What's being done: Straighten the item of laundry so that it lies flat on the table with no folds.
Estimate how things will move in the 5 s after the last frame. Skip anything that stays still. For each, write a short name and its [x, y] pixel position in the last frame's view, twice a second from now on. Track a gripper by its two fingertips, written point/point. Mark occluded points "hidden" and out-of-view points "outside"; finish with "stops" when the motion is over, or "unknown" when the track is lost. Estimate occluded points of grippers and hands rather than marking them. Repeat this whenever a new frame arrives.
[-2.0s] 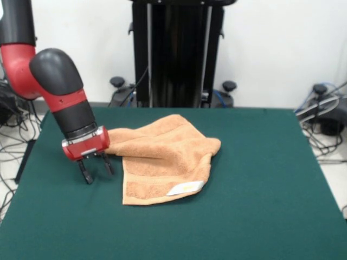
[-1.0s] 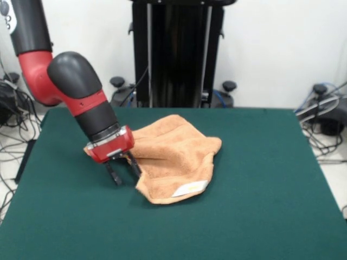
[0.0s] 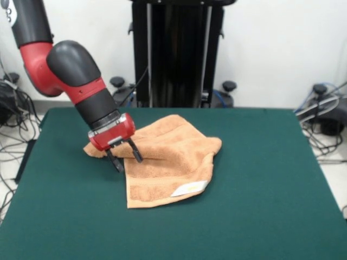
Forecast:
gripper: [139, 161]/[125, 169] [142, 165]/[127, 172] [144, 171]/[130, 178] [144, 172]/[129, 180] [143, 174]/[128, 182] [143, 175]/[128, 182] [143, 175]/[128, 183] [142, 176]/[128, 184] [149, 179]/[134, 187] [155, 181]/[141, 189] [133, 182]/[118, 189]

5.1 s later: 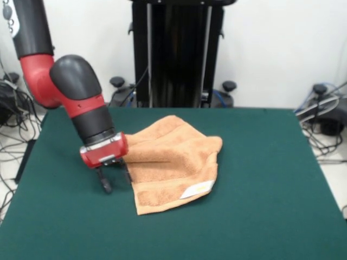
orange towel: [165, 161] [165, 161] [165, 161] [165, 161] [166, 162] [166, 162] [167, 162] [170, 162] [174, 162] stops
gripper: [127, 183]/[111, 189] [116, 182]/[101, 187] [120, 184]/[105, 189] [142, 181]/[127, 188] [156, 180]/[143, 188] [149, 181]/[135, 189] [154, 184]/[139, 192] [166, 186]/[152, 194] [179, 184]/[165, 193] [186, 181]/[173, 191] [185, 181]/[172, 191]

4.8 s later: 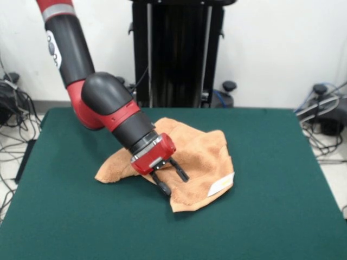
gripper: [185, 181]/[172, 191] [184, 182]/[170, 192] [181, 187]/[167, 196] [183, 201]/[168, 209] [184, 205]/[170, 214] [184, 205]/[173, 219] [180, 202]/[172, 218] stops

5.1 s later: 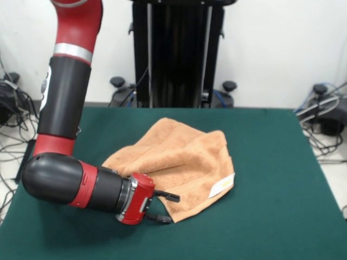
gripper: [178, 201]/[171, 217] [178, 201]/[171, 217] [178, 201]/[171, 217] [177, 201]/[171, 217] [177, 201]/[171, 217] [177, 201]/[170, 216] [180, 204]/[171, 218] [182, 207]/[171, 219] [175, 200]/[166, 213] [178, 203]/[167, 214] [184, 213]/[168, 218]

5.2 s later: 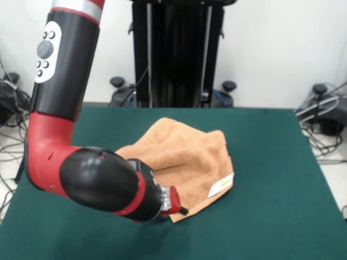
gripper: [183, 214]/[168, 219] [179, 210]/[166, 217] [179, 210]/[166, 217] [180, 209]/[167, 217] [180, 209]/[166, 217] [177, 208]/[166, 216] [173, 203]/[165, 214] [171, 198]/[164, 212] stops

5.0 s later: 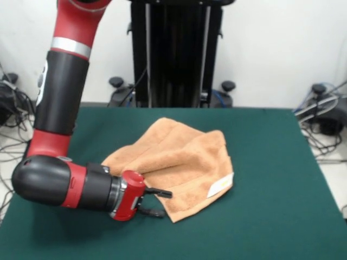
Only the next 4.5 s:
gripper: [170, 197]/[164, 211] [171, 197]/[164, 211] [171, 197]/[164, 211] [169, 194]/[163, 208] [166, 188]/[161, 202] [167, 189]/[161, 202] [167, 189]/[161, 202] [167, 189]/[161, 202] [166, 189]/[160, 202] [161, 202]/[161, 202]

